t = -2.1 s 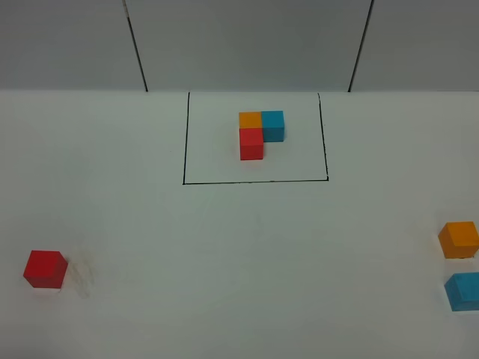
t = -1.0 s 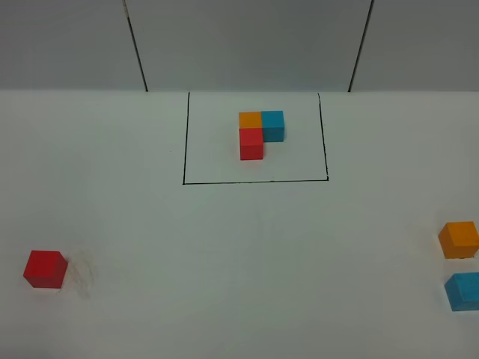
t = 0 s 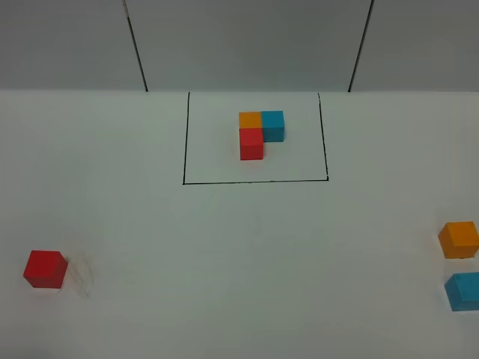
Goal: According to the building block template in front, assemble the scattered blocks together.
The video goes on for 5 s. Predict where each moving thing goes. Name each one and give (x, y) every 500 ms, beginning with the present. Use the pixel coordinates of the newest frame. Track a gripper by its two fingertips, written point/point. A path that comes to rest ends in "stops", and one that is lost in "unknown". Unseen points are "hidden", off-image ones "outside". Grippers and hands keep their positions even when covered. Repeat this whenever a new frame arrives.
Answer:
left gripper: outside outside outside outside outside outside outside outside outside (39, 262)/(1, 263) (49, 266)/(8, 269)

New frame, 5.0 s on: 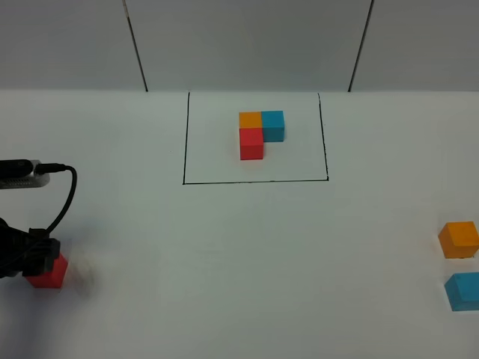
red cube: (46, 269) (46, 269) (46, 269) (46, 269) (46, 270) (46, 270) (39, 268) (42, 262) (66, 269) (90, 288) (101, 279)
left gripper: (49, 266)/(9, 269) (60, 270)/(17, 272) (66, 271)/(23, 273) (70, 269)/(26, 271) (68, 271)/(28, 272) (64, 272)/(30, 273) (57, 270)/(25, 271) (60, 266)/(27, 261) (81, 280)/(56, 259) (99, 306)/(87, 271) (107, 298)/(101, 262)

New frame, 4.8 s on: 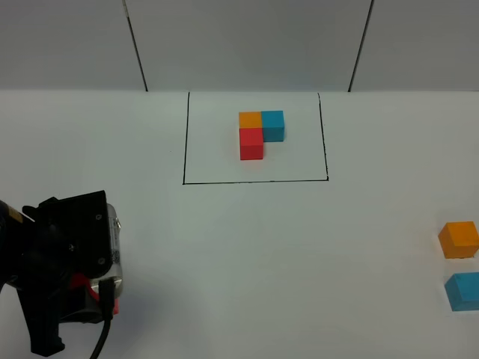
red cube: (92, 295) (110, 262) (146, 243) (190, 237) (202, 238) (220, 237) (218, 248) (215, 255) stops
left gripper: (97, 315)/(92, 277) (117, 280)/(110, 245) (153, 260)/(145, 227) (197, 254)/(191, 222) (208, 254)/(202, 224) (226, 253)/(221, 223) (224, 263)/(219, 234) (221, 270)/(217, 242) stops

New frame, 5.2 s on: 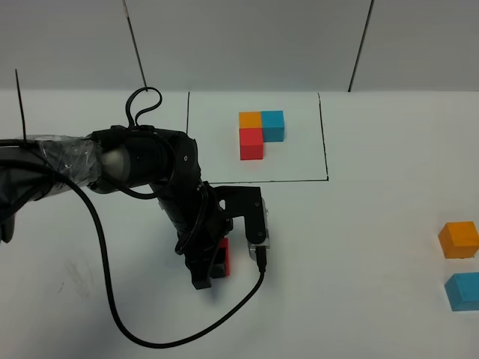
left gripper: (220, 272)/(217, 245) (222, 275)/(218, 240) (224, 276)/(220, 235) (229, 271)/(225, 230) (231, 258)/(227, 216) (221, 230)/(215, 187) (224, 217)/(202, 190) (223, 196)/(178, 200) (139, 168)/(92, 176) outside outside

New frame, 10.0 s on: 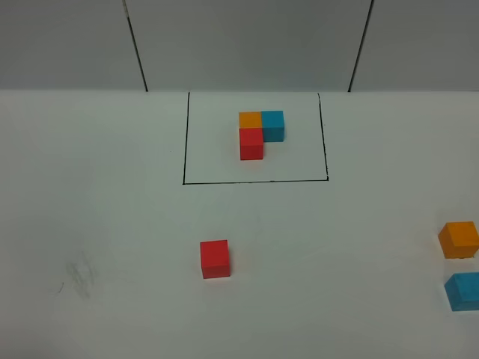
right gripper: outside outside outside outside outside outside outside outside (474, 209)/(478, 211) (464, 215)/(478, 217) (444, 227)/(476, 227)

